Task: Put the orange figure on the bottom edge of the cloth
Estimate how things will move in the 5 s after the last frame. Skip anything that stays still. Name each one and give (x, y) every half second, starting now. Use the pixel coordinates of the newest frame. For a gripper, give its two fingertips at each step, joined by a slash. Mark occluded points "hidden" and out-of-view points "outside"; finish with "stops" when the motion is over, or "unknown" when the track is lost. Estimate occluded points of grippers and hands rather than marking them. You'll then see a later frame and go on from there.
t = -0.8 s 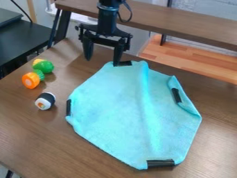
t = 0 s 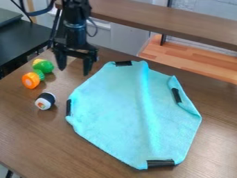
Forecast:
orange toy carrot: (33, 79) (33, 79) (33, 79) (33, 80) (40, 77) (47, 74) (55, 71) (90, 86) (116, 105) (142, 124) (141, 129)
black robot gripper: (61, 70)/(86, 75) (36, 67)/(59, 73) (30, 69)/(52, 76) (28, 73)/(49, 80) (33, 73)/(53, 80) (40, 73)/(59, 79) (47, 72)/(66, 78) (83, 88)/(100, 96) (108, 106)/(124, 116) (133, 123)/(148, 137) (128, 120)/(144, 135)

